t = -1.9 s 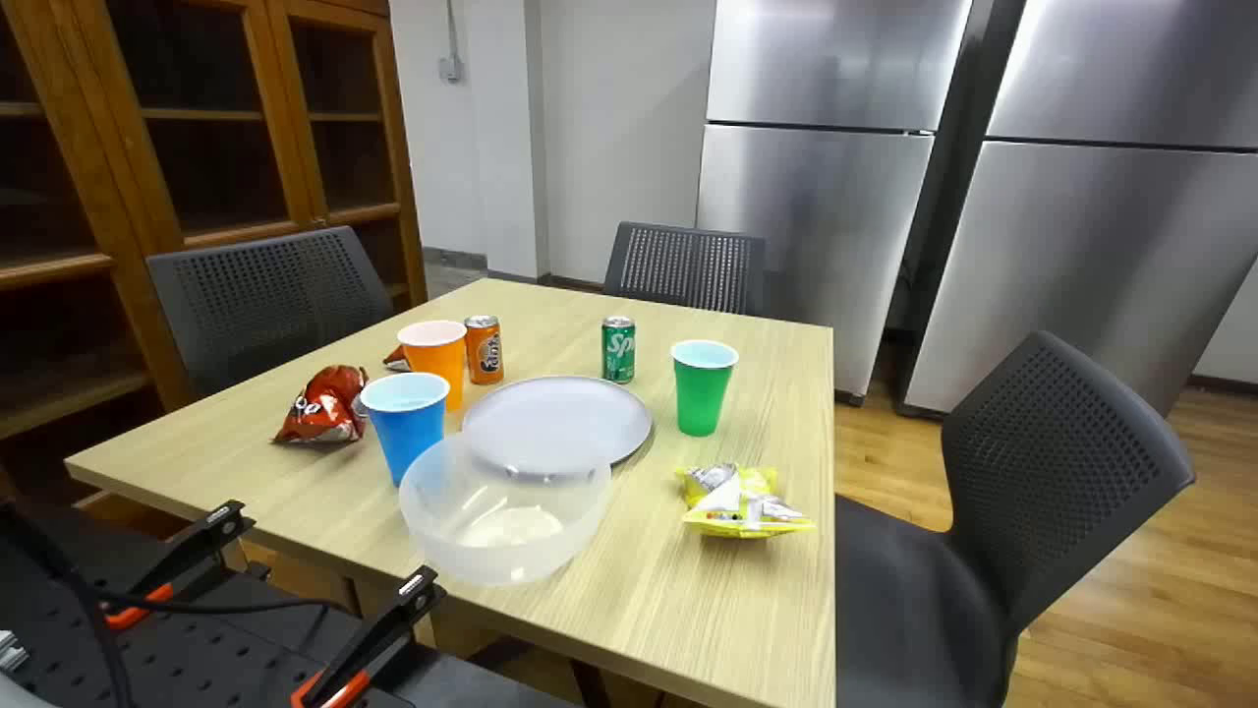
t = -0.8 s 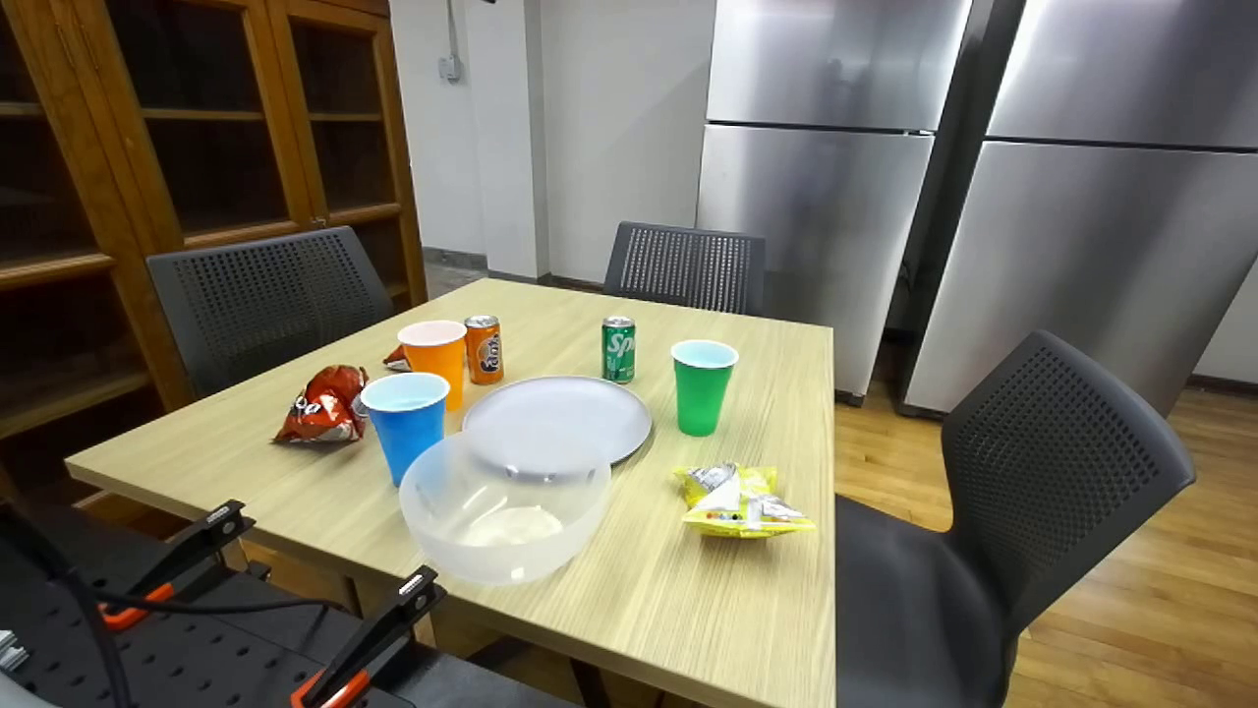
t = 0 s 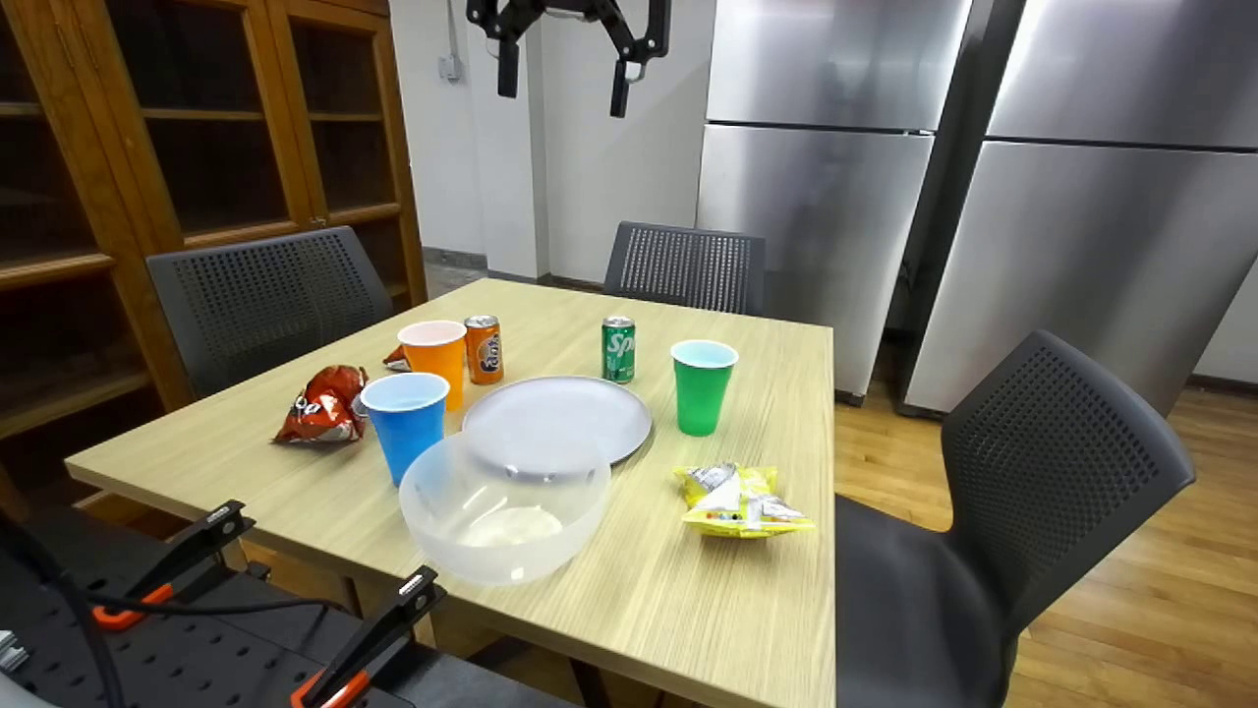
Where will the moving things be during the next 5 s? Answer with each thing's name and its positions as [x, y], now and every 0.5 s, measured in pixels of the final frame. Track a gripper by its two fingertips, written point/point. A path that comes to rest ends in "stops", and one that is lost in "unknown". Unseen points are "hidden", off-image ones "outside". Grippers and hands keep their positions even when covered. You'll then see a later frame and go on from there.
gripper: [617, 116]/[514, 98] [654, 167]/[564, 153] [663, 185]/[576, 170] [662, 187]/[575, 172] [646, 221]/[566, 202] [663, 247]/[590, 230] [679, 278]/[613, 263] [687, 300]/[626, 284] [694, 327]/[638, 310] [700, 348]/[648, 332] [703, 359]/[654, 343]

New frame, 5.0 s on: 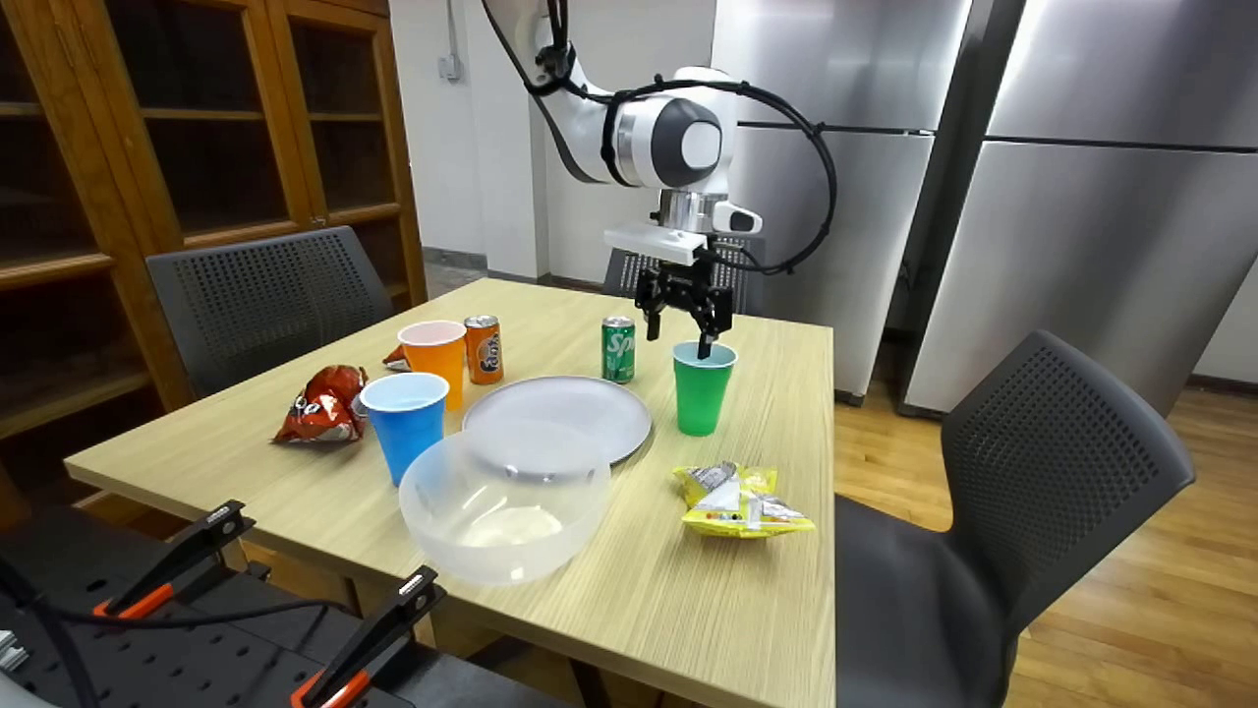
green plastic cup: [702, 385] [702, 386] [706, 387] [709, 381] [706, 366] [668, 369] [630, 371] [619, 372] stops
gripper: [703, 359]/[654, 343] [696, 364]/[670, 356] [688, 362]/[686, 362] [693, 356]/[691, 356] [687, 342]/[684, 342] [650, 341]/[647, 340] [610, 346]/[607, 345] [599, 345]/[596, 345] stops

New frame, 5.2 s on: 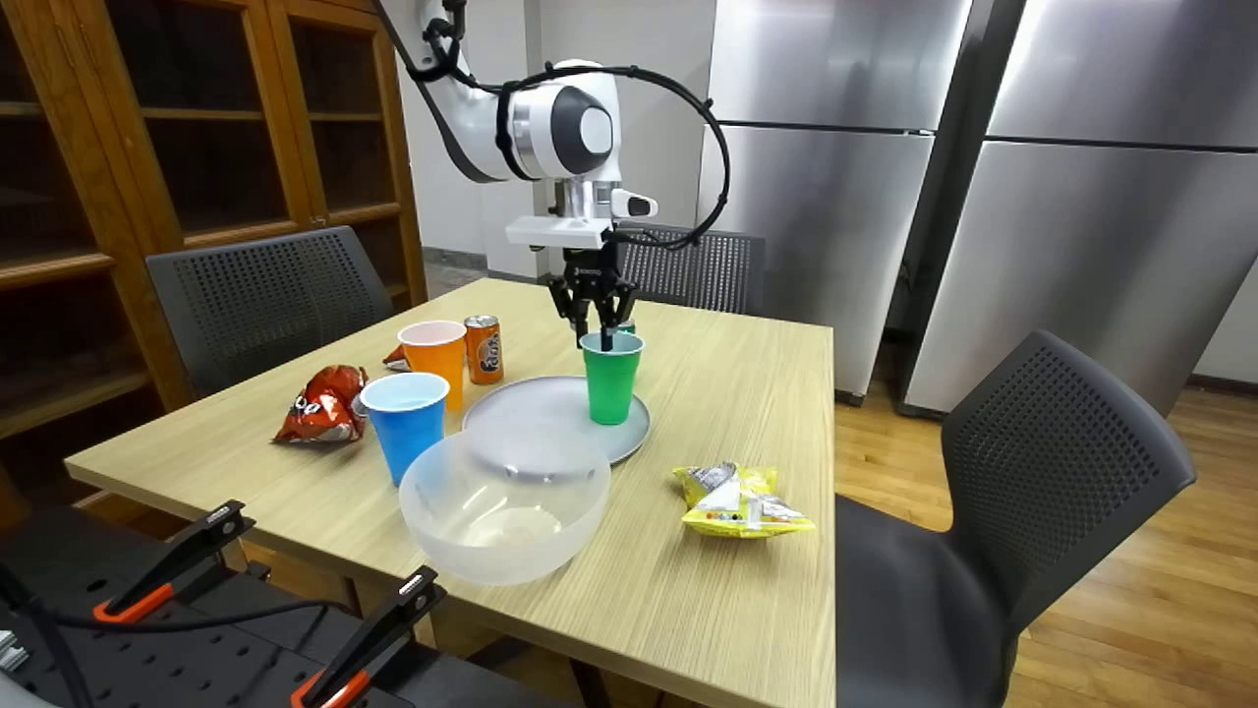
gripper: [607, 351]/[584, 349] [610, 328]/[560, 322] [595, 303]/[542, 297] [561, 303]/[507, 296] [522, 311]/[465, 306] [490, 320]/[430, 318] [477, 322]/[418, 320] [481, 323]/[424, 321] [489, 334]/[435, 331] [486, 350]/[447, 347] [471, 351]/[464, 350]

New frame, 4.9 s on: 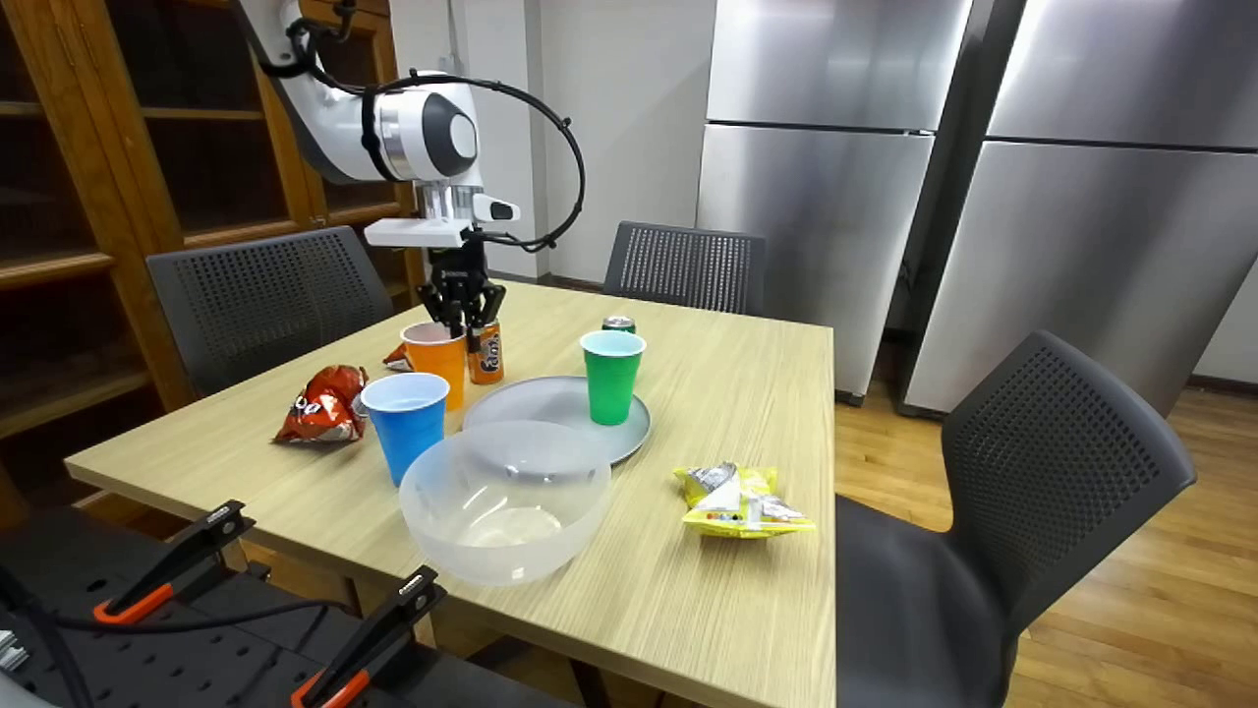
orange plastic cup: [438, 366] [444, 361] [450, 356] [460, 344] [471, 335] [482, 327] [497, 320] [512, 321] [521, 332] [531, 342] [536, 349]
gripper: [475, 352]/[459, 351] [470, 345]/[467, 345] [473, 340]/[470, 339] [484, 329]/[481, 328] [497, 320]/[494, 320] [510, 318]/[507, 317] [526, 311]/[523, 310] [541, 314]/[539, 313] [551, 327]/[548, 326] [558, 337]/[555, 336] [565, 343]/[562, 342]

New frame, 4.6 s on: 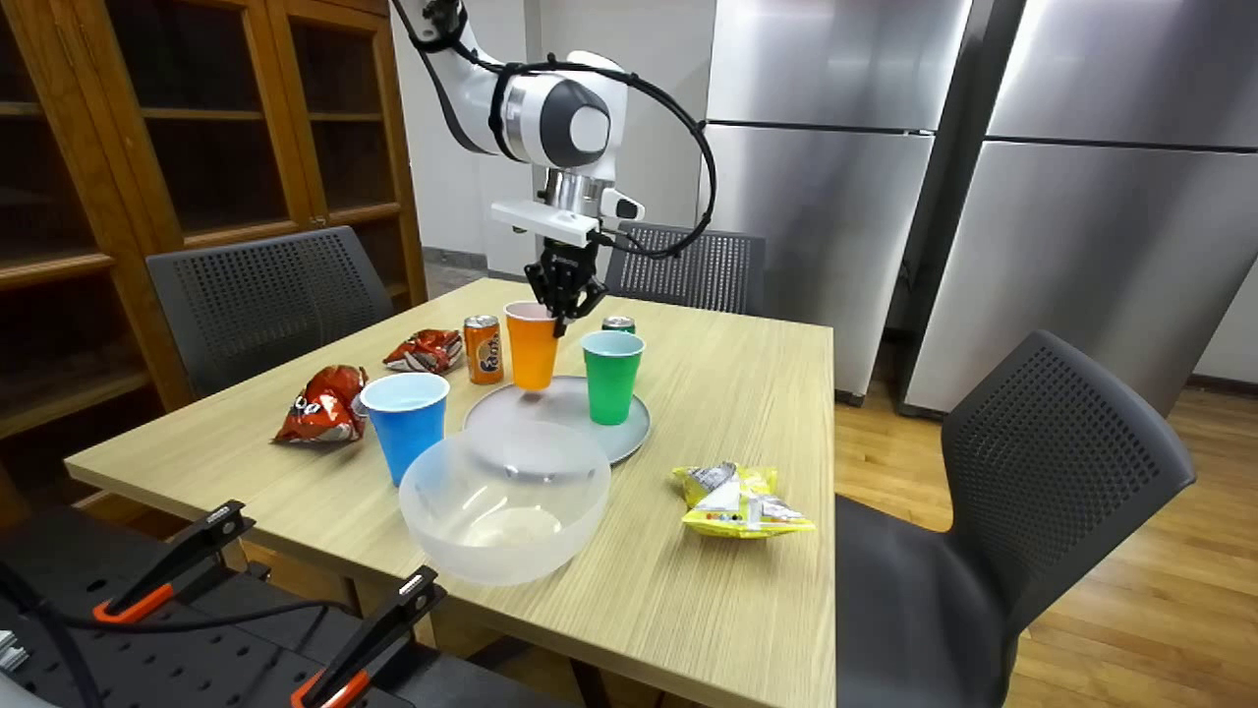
gripper: [559, 338]/[556, 337] [566, 344]/[563, 344] [569, 350]/[567, 349] [572, 355]/[564, 352] [587, 356]/[550, 344] [589, 354]/[538, 338] [583, 351]/[531, 336] [581, 339]/[529, 324] [582, 317]/[529, 302] [589, 295]/[533, 278] [619, 292]/[559, 273]

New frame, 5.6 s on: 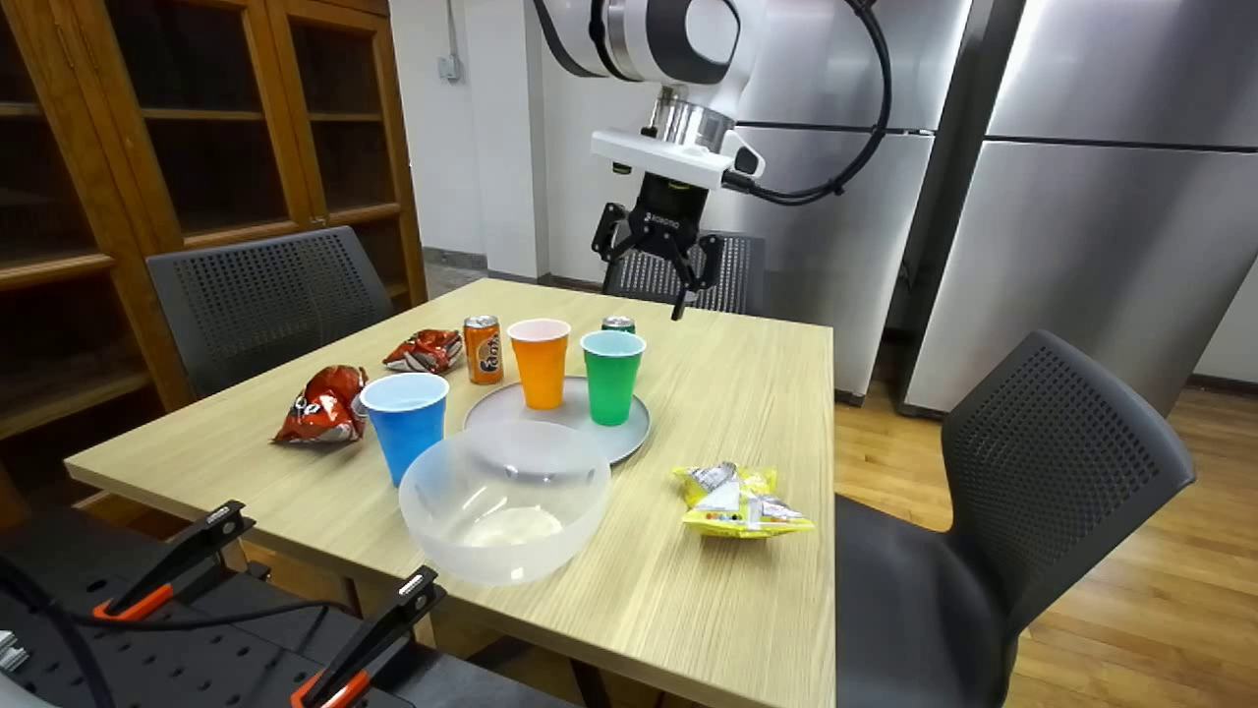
gripper: [676, 321]/[611, 298] [716, 360]/[644, 336] [747, 409]/[671, 386] [759, 442]/[681, 419] [762, 459]/[688, 437] [775, 451]/[700, 434] [777, 453]/[701, 437] [779, 480]/[702, 469] [782, 485]/[704, 474] [767, 492]/[720, 485] [745, 491]/[743, 491]

